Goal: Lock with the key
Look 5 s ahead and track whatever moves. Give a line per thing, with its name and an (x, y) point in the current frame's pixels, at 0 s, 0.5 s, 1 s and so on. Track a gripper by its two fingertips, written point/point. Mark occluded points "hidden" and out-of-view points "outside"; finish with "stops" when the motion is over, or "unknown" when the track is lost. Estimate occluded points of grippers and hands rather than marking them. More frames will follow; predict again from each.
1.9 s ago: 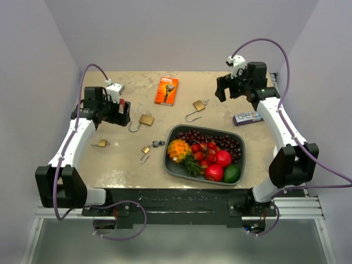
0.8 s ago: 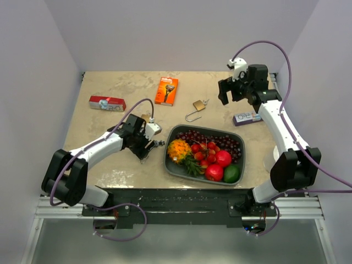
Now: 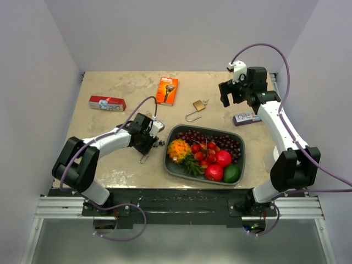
small brass padlock: (145, 154) (145, 152) (148, 140) (158, 142) (162, 144) (164, 145) (164, 146) (164, 146) (161, 143) (164, 114) (163, 111)
key with dark charm: (158, 144) (158, 144) (156, 137) (168, 139) (173, 141) (174, 142) hidden hidden hidden (175, 118) (173, 121)
robot's left gripper: (141, 146)/(147, 152) (142, 147)/(146, 150) (148, 133)/(151, 138) (162, 133)/(164, 137) (167, 138)/(169, 141) (168, 139)/(169, 142) (168, 140)/(169, 143) (168, 140)/(169, 143) (163, 131)/(166, 138) (137, 95)/(146, 110) (151, 104)/(155, 119)
robot's right gripper: (222, 99)/(239, 91) (220, 103)/(236, 93) (211, 106)/(224, 92) (189, 121)/(195, 102) (172, 137)/(171, 124) (171, 143)/(168, 132) (168, 144)/(166, 138) (168, 143)/(166, 139) (167, 140)/(166, 139) (169, 114)/(169, 113) (169, 114)/(169, 112)

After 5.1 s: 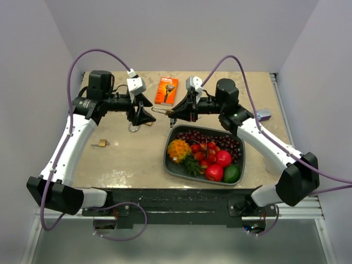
small brass padlock: (162, 111) (163, 114) (164, 116) (166, 116) (167, 118) (164, 116) (160, 112) (159, 112) (158, 112) (157, 111) (156, 102)
key with dark charm: (173, 121) (173, 123) (174, 125) (175, 125) (175, 126) (172, 125) (170, 119) (175, 116) (183, 111) (194, 106) (233, 90)
robot's left gripper: (152, 105)/(156, 118) (159, 114)/(160, 118) (161, 118)/(161, 118) (163, 118)/(163, 119) (165, 120)/(165, 120) (159, 118)/(159, 118) (155, 114)/(155, 114) (155, 114)/(155, 115) (155, 114)/(155, 115) (152, 113)/(152, 113) (151, 105)/(151, 105)
robot's right gripper: (169, 114)/(169, 112) (169, 116)/(169, 115) (169, 118)/(169, 117) (170, 119)/(170, 118) (169, 120)/(169, 119) (168, 123)/(168, 115) (173, 118)/(174, 107) (169, 116)/(169, 110) (168, 113)/(168, 113) (192, 98)/(192, 98) (234, 84)/(234, 84)

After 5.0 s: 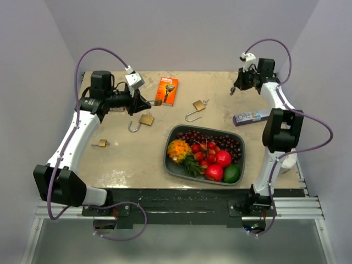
small brass padlock: (156, 102) (156, 103) (158, 104) (166, 105) (171, 106) (172, 106) (177, 101) (202, 73) hidden hidden (234, 89)
key with dark charm: (233, 90) (241, 91) (243, 87) (244, 87) (244, 87) (244, 87) (244, 87) hidden hidden hidden hidden
robot's left gripper: (151, 105)/(151, 105) (151, 106)/(151, 107) (152, 106)/(152, 106) (162, 109)/(162, 109) (168, 109)/(168, 109) (169, 110)/(169, 110) (166, 109)/(170, 111) (118, 81)/(136, 84) (112, 91)/(130, 94) (113, 99)/(131, 102) (118, 106)/(134, 109)
robot's right gripper: (234, 84)/(234, 84) (246, 85)/(246, 85) (244, 82)/(249, 82) (219, 83)/(230, 75) (178, 113)/(179, 95) (174, 113)/(173, 103) (173, 109)/(173, 102) (202, 78)/(207, 75) (226, 92)/(231, 92) (229, 87)/(234, 86) (231, 89)/(237, 89)

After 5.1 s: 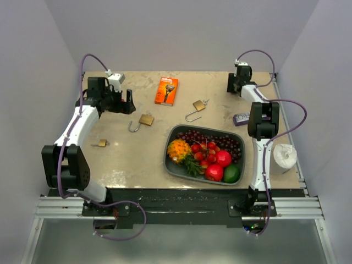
small brass padlock: (101, 144) (101, 144) (101, 144) (101, 144) (101, 144) (101, 144) hidden (133, 130) (136, 134) (140, 137) (141, 137)
small silver key: (108, 144) (108, 144) (108, 144) (108, 144) (108, 144) (108, 144) hidden (139, 126) (142, 130) hidden hidden
robot's left gripper: (118, 106)/(134, 109) (105, 109)/(121, 112) (100, 122)/(108, 134) (103, 132)/(105, 145) (103, 133)/(104, 146) (106, 140)/(106, 146) (128, 127)/(128, 132) (137, 124)/(138, 129) (142, 128)/(142, 133) (146, 132)/(146, 137) (147, 131)/(147, 136)
robot's right gripper: (230, 89)/(238, 89) (222, 79)/(234, 77) (195, 74)/(208, 63) (196, 91)/(207, 81) (196, 91)/(207, 81) (196, 91)/(207, 81) (187, 102)/(194, 87) (155, 133)/(151, 119) (147, 140)/(143, 132) (147, 138)/(143, 132) (145, 135)/(145, 134)

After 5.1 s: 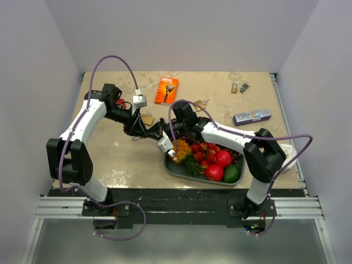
small brass padlock: (141, 136) (143, 124) (148, 108) (146, 111) (147, 112) (147, 111) (148, 111) (149, 111) (149, 112) (150, 114) (150, 116)
robot's left gripper: (147, 131)/(147, 136) (126, 101)/(133, 114) (131, 105)/(137, 120) (138, 102)/(142, 116) (139, 100)/(143, 109) (141, 110)/(144, 115) (137, 116)/(139, 122) (144, 113)/(146, 119) (141, 114)/(142, 119) (146, 116)/(146, 118) (146, 118)/(147, 119)
robot's right gripper: (145, 135)/(144, 134) (146, 119)/(146, 118) (152, 110)/(152, 109) (151, 111)/(151, 111) (152, 113)/(152, 112) (151, 111)/(151, 110) (153, 110)/(153, 109) (153, 110)/(153, 109) (155, 112)/(154, 112) stops

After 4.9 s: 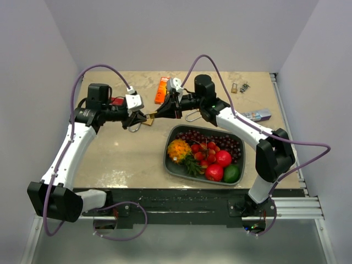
small silver key: hidden hidden hidden hidden hidden hidden hidden (159, 114) (162, 117) (165, 116) (170, 114)
robot's left gripper: (146, 117)/(147, 119) (146, 118)/(147, 121) (146, 120)/(146, 120) (147, 119)/(148, 120) (150, 115)/(150, 116) (149, 116)/(149, 117) (149, 118)/(150, 119) (149, 118)/(149, 119) (151, 121)/(151, 121) stops
robot's right gripper: (155, 114)/(155, 114) (155, 115)/(155, 114) (154, 117)/(154, 116) (153, 117)/(153, 116) (152, 114)/(152, 113) (151, 114)/(151, 113) (151, 116)/(151, 115) (166, 118)/(165, 109) (166, 114)/(165, 106) (163, 116)/(162, 111) (162, 117)/(162, 117)

